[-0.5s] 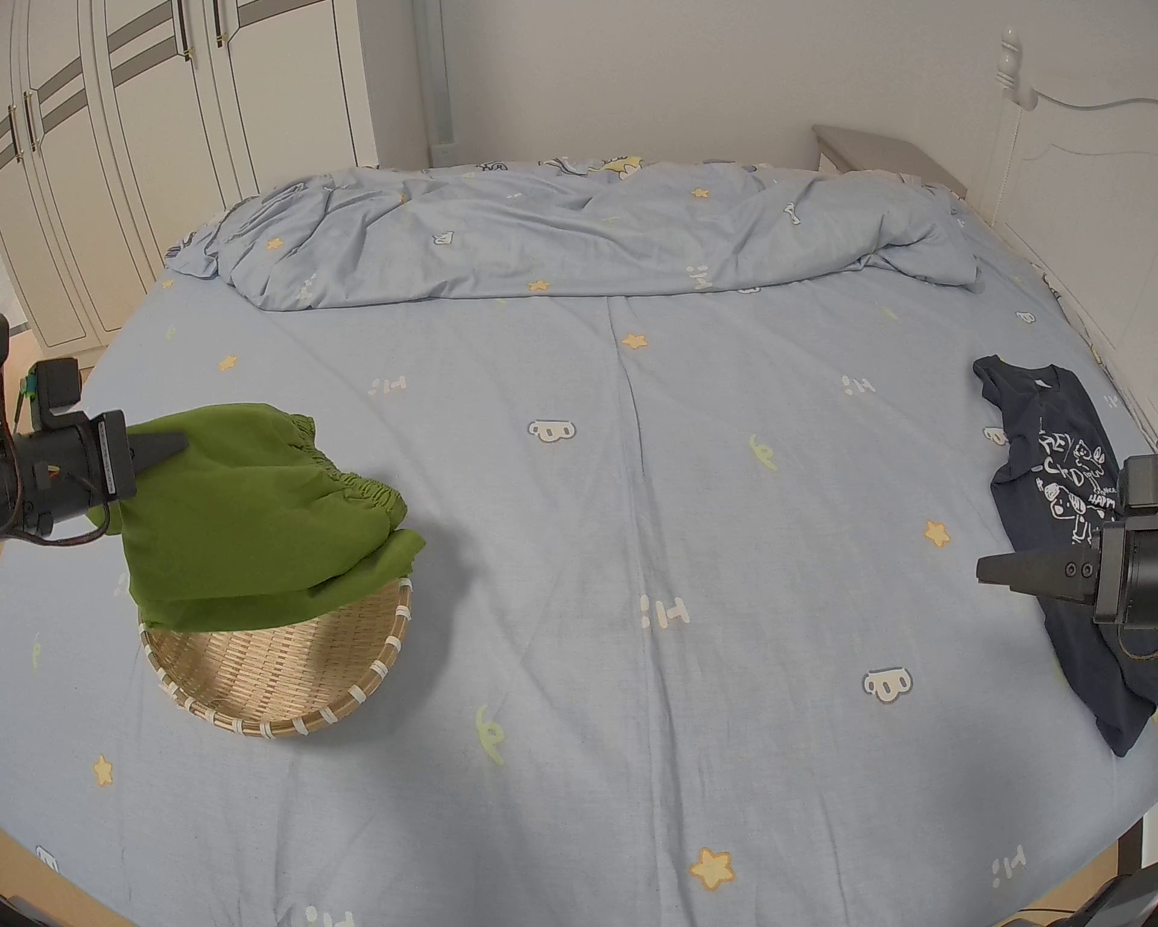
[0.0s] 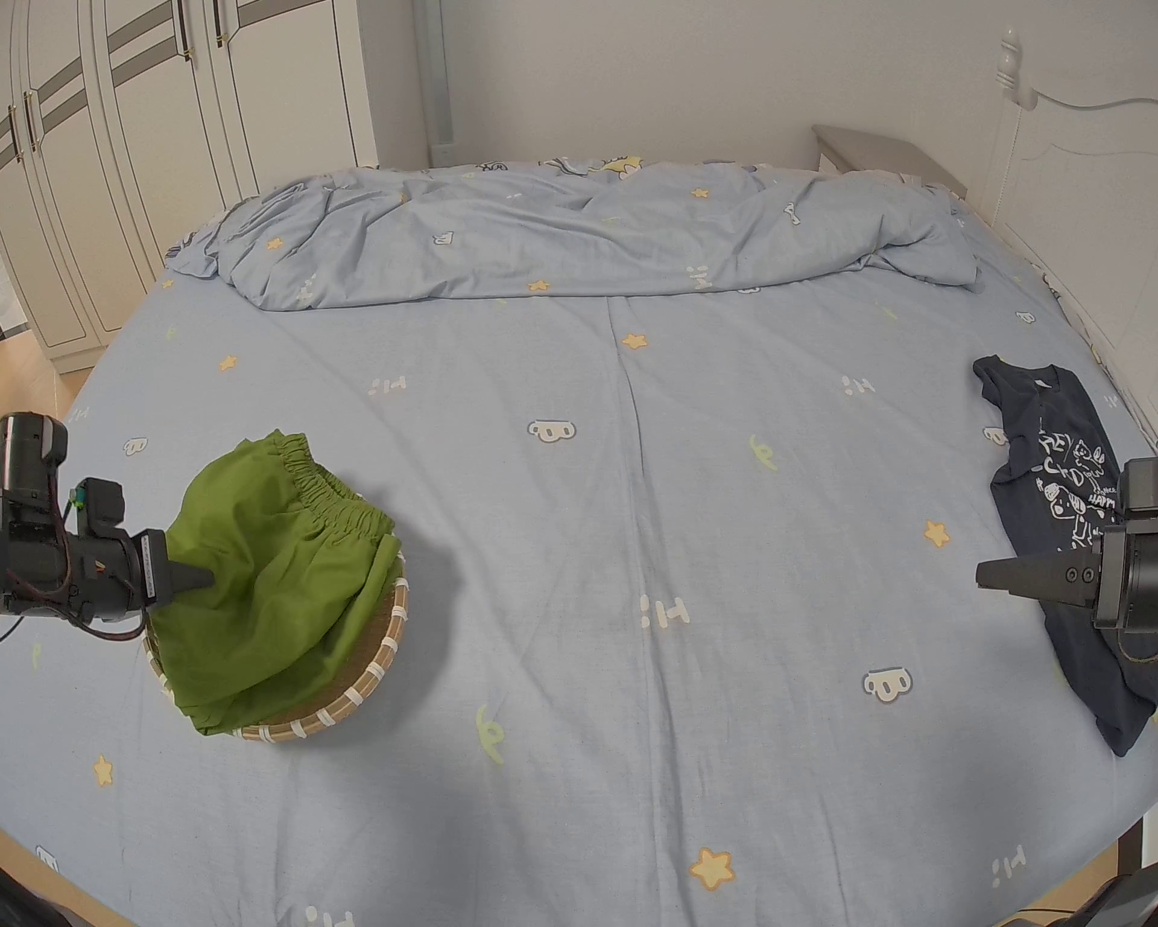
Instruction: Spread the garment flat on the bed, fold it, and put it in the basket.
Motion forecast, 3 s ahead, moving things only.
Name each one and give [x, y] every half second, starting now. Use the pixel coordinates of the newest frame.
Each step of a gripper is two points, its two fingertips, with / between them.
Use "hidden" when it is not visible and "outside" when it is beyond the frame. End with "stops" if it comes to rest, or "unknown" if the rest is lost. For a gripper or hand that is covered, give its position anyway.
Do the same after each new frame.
robot's left gripper: [207, 577]/[212, 576] [221, 630]/[226, 628] [230, 632]/[237, 631] [156, 581]/[224, 569] [81, 592]/[151, 604] [101, 786]/[185, 854] [78, 800]/[158, 853]
robot's right gripper: [980, 575]/[1012, 586] [978, 579]/[1010, 589] [976, 582]/[1009, 591] [977, 581]/[1009, 590] [1065, 650]/[1081, 618] [1098, 821]/[1122, 741] [1059, 835]/[1117, 774]

